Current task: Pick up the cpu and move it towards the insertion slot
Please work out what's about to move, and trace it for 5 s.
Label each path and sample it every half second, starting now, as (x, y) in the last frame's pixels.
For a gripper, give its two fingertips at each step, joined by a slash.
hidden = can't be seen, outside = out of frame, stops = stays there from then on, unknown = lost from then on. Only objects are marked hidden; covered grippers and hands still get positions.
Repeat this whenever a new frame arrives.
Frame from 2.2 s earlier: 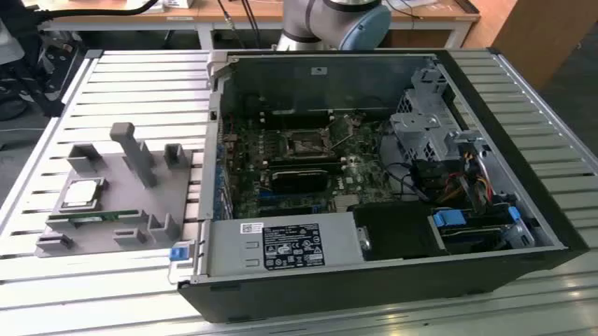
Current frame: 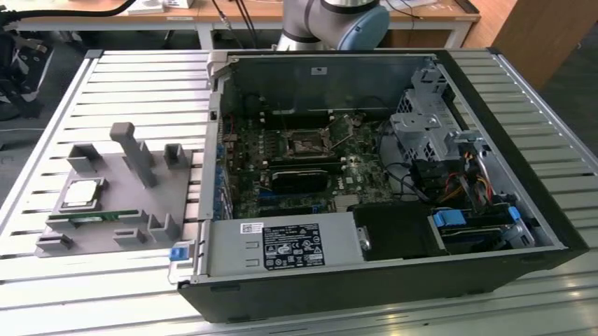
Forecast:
robot gripper: (25, 96)/(36, 114) (15, 98)/(30, 114) (7, 101)/(26, 115) (2, 106)/(28, 118) (0, 113)/(34, 121) (0, 120)/(43, 123) (0, 126)/(50, 126) (0, 130)/(56, 129) (1, 134)/(61, 133) (4, 140)/(63, 137) (7, 144)/(65, 142)

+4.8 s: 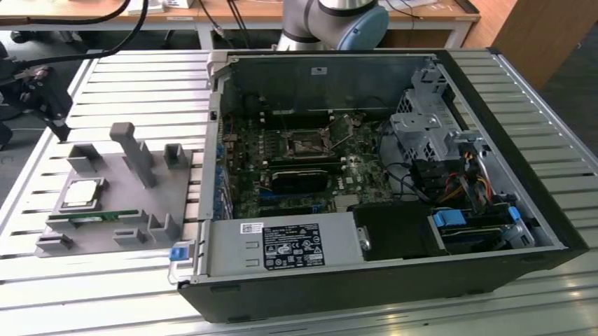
robot gripper: (6, 143)/(64, 140) (9, 147)/(67, 145) (11, 151)/(69, 149) (14, 155)/(71, 152) (17, 160)/(73, 156) (20, 164)/(76, 161) (22, 168)/(78, 165) (26, 172)/(80, 169) (29, 174)/(82, 172) (31, 177)/(84, 174) (33, 179)/(85, 176)

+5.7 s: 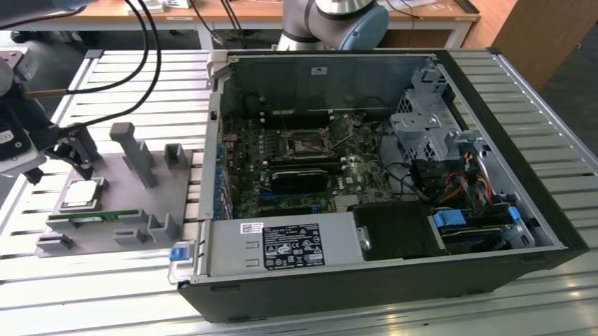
robot gripper: (36, 182)/(88, 178) (37, 184)/(88, 180) (38, 186)/(89, 182) (40, 189)/(91, 185) (43, 191)/(93, 187) (46, 193)/(97, 190) (48, 194)/(98, 191) (50, 194)/(99, 191) (52, 195)/(99, 192) stops

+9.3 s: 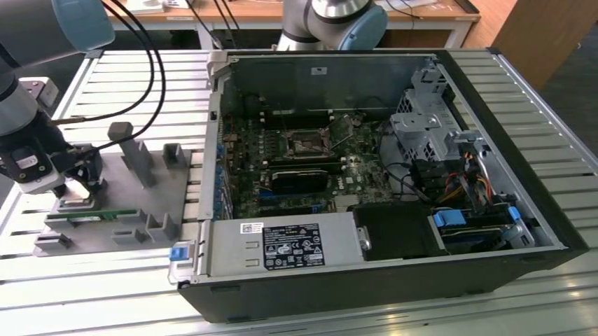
silver square CPU chip: (77, 190) (75, 189) (74, 187) (73, 186) (72, 186) (72, 185) (72, 185) (71, 185) stops
robot gripper: (61, 196)/(93, 193) (59, 194)/(92, 191) (58, 193)/(91, 190) (57, 192)/(91, 190) (57, 191)/(90, 189) (56, 190)/(90, 189) (56, 190)/(90, 189) (56, 190)/(89, 188) stops

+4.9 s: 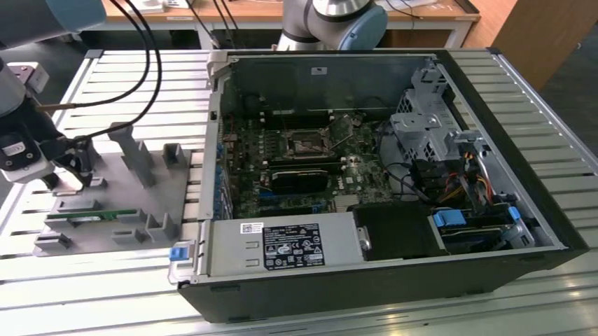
silver square CPU chip: (68, 182) (67, 180) (66, 179) (65, 177) (63, 176) (62, 175) (60, 173) (58, 171) (57, 169) (55, 167) (54, 165)
robot gripper: (52, 188)/(87, 185) (51, 186)/(86, 183) (50, 184)/(85, 182) (49, 183)/(83, 181) (48, 182)/(82, 180) (46, 181)/(81, 179) (45, 179)/(79, 177) (43, 177)/(78, 175) (41, 175)/(77, 173) (39, 172)/(75, 170) (38, 171)/(74, 169)

